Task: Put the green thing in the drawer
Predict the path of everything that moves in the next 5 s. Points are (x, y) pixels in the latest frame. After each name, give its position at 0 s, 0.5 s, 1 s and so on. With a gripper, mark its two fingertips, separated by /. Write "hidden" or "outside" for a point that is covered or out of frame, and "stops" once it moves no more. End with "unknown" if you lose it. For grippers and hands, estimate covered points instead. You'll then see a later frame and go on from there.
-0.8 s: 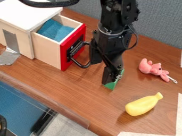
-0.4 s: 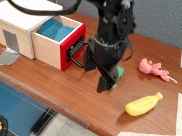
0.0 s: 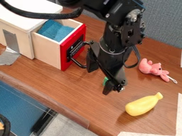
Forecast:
green block: (113, 77) (113, 77) (113, 77) (113, 77) (113, 77) (112, 78) (115, 68) (103, 46) (83, 25) (63, 17) (55, 19)
black robot gripper: (90, 72)/(105, 94) (96, 74)/(113, 92) (99, 72)/(117, 87) (102, 70)/(121, 83) (103, 73)/(121, 85) (101, 80)/(114, 89) (103, 72)/(116, 81) (90, 52)/(103, 57) (70, 32)/(84, 35) (50, 22)/(64, 25) (42, 23)/(56, 26)

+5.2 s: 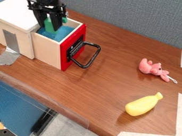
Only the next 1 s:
green block: (55, 23) (58, 34) (58, 36)
black robot gripper: (43, 27)/(56, 30) (46, 28)/(61, 32) (46, 22)/(64, 28)

